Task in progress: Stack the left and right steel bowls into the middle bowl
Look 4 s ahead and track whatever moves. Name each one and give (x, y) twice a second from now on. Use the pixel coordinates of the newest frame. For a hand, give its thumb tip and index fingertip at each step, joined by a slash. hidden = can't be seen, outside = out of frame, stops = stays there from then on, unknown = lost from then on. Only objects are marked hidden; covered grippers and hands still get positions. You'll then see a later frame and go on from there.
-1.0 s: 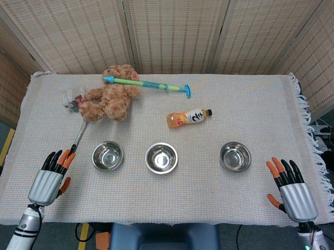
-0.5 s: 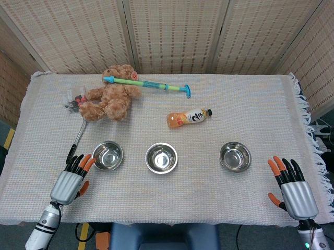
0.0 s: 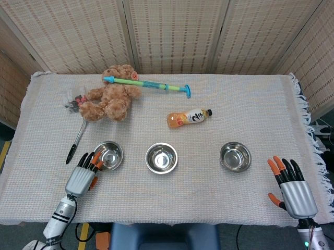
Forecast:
steel bowl: (108, 156) (112, 157) (135, 156) (163, 158) stops
steel bowl: (235, 157) (235, 157) (235, 157) (235, 157) (235, 157) (232, 157) (221, 157) (186, 154) (162, 154)
left robot hand: (97, 178)/(103, 161) (105, 174)/(109, 162) (129, 173)/(132, 162) (155, 175)/(161, 164) (140, 181)/(152, 162) (101, 179)/(109, 157) (93, 175)/(100, 152) (84, 171)/(90, 148) (76, 168)/(80, 144)
right robot hand: (269, 194)/(268, 160) (270, 193)/(270, 160) (271, 193)/(272, 159) (272, 193)/(275, 159) (264, 190)/(262, 159) (240, 177)/(237, 159) (228, 170)/(227, 159) (194, 167)/(192, 157) (171, 164)/(167, 155)

